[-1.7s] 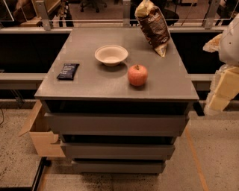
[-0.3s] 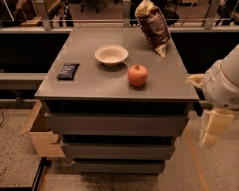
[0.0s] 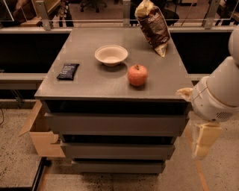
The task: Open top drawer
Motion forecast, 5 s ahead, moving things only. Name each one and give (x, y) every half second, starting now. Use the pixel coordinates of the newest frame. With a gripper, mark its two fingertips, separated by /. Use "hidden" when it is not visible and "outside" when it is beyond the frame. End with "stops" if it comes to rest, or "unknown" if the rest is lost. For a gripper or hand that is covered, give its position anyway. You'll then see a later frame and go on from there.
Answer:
robot gripper with yellow fingers: (176, 93)/(197, 158) (169, 102)/(190, 164) (165, 106)/(183, 164) (162, 107)/(177, 161) (159, 107)/(172, 157) (156, 108)/(167, 156) (153, 108)/(162, 155) (148, 110)/(155, 152) (146, 113)/(149, 143) (145, 117)/(147, 135) (145, 119)/(146, 133)

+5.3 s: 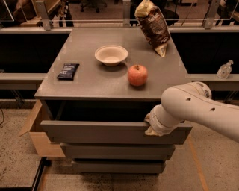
gray top drawer: (117, 124) (116, 125) (116, 127) (116, 129) (116, 130) (116, 133) (115, 135) (115, 139) stops
robot gripper with yellow fingers: (145, 119)/(146, 133) (146, 124)/(148, 136) (148, 128)/(150, 140) (149, 132)/(151, 144) (150, 133)/(152, 145) (153, 140)/(154, 153) (154, 143)/(155, 157) (158, 152)/(159, 166) (159, 156)/(160, 170) (159, 153)/(161, 173) (159, 146)/(165, 181)

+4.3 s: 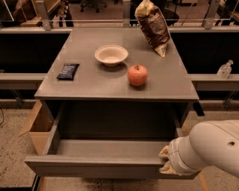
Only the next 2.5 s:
robot gripper with yellow fingers: (159, 156)/(160, 170) (159, 148)/(164, 178) (160, 141)/(168, 186) (163, 133)/(174, 189) (173, 124)/(183, 184) (182, 115)/(192, 178)

